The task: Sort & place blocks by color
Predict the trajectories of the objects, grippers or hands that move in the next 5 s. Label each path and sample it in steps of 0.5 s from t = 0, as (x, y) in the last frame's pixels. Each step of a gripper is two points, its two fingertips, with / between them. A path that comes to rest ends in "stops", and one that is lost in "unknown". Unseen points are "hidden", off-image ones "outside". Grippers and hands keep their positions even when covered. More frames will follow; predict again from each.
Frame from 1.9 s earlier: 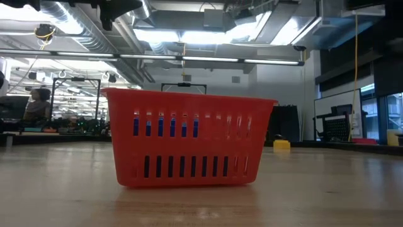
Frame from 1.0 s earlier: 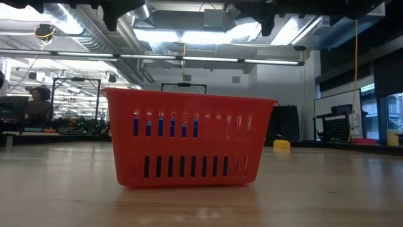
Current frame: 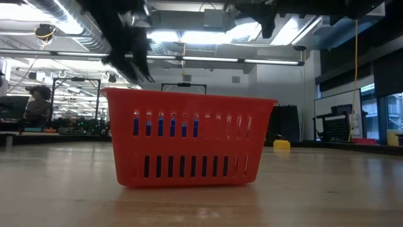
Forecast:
yellow block: hidden hidden hidden hidden hidden (164, 49) (168, 1) (174, 1) (195, 2) (207, 1) (208, 2)
robot's left gripper: (137, 80)/(147, 77) (128, 125)/(140, 124) (125, 138)/(137, 138) (122, 142)/(132, 143) (135, 125)/(141, 124) (179, 38)/(181, 31) outside outside outside outside outside
robot's right gripper: outside/(234, 6) outside/(234, 8) outside/(234, 9) outside/(234, 9) outside/(234, 10) outside/(234, 9) outside/(234, 9) outside/(234, 9) outside outside outside

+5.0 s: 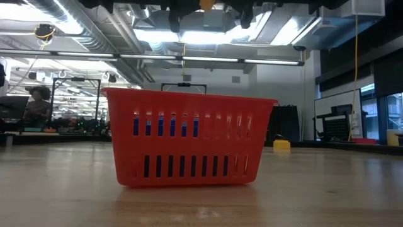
yellow block: (207, 1) (229, 10) (251, 19) (232, 12) (214, 6) (205, 3) (203, 3) (190, 6) (150, 8) (132, 11) (128, 3)
robot's left gripper: outside (212, 7)/outside (157, 5)/outside (141, 1)/outside (185, 17)/outside (215, 16)/outside (217, 8)/outside (203, 16)/(204, 7) (157, 22)/(156, 13) (145, 19)/(144, 9) (141, 10)/outside
robot's right gripper: outside outside (247, 3)/(245, 15) (253, 2)/(251, 14) outside outside outside outside/(214, 1) (233, 11)/(233, 33) outside/(226, 17) outside/(226, 20)

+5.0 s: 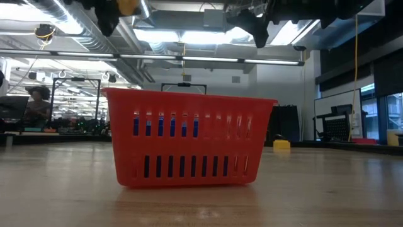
yellow block: (128, 3) (72, 4) hidden hidden hidden hidden hidden hidden hidden hidden hidden
robot's left gripper: (141, 10)/outside outside outside outside outside (14, 22)/outside (135, 9)/outside outside stops
robot's right gripper: outside/(226, 20) outside/(226, 23) (231, 3)/(228, 29) (231, 4)/(228, 29) (231, 4)/(228, 29) (231, 4)/(228, 29) (230, 1)/(228, 28) outside/(226, 18) outside/(226, 19) (201, 41)/(206, 62) (189, 120)/(194, 129)

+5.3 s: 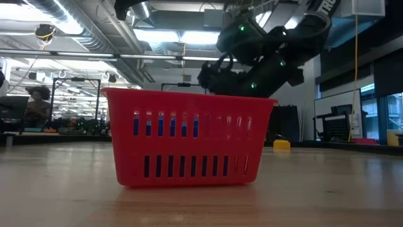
robot's right gripper: (184, 143)/(191, 145) (191, 154)/(197, 152) (191, 154)/(198, 152) (190, 152)/(196, 154) (190, 152)/(195, 154) (191, 153)/(195, 154) (208, 97)/(210, 100) outside outside outside outside

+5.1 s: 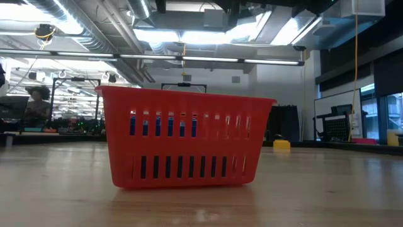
robot's right gripper: outside outside outside/(229, 8) outside/(243, 23) outside/(241, 18) outside/(241, 20) outside/(242, 21) outside/(242, 21) outside/(242, 21) outside/(241, 19) outside

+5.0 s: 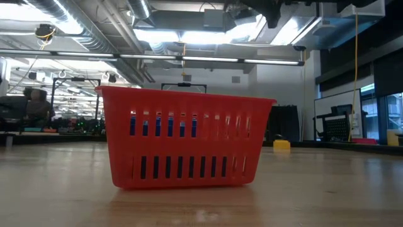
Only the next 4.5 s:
yellow block: (281, 145) (281, 145) (281, 145) (281, 145) (281, 145) (282, 145) (277, 123) (246, 38) (237, 11) (234, 2)
robot's right gripper: outside outside (240, 7)/(247, 32) (272, 107)/(293, 111) (272, 140)/(291, 140) (274, 149)/(289, 149) (267, 131)/(275, 131) (238, 37)/(241, 46) outside outside

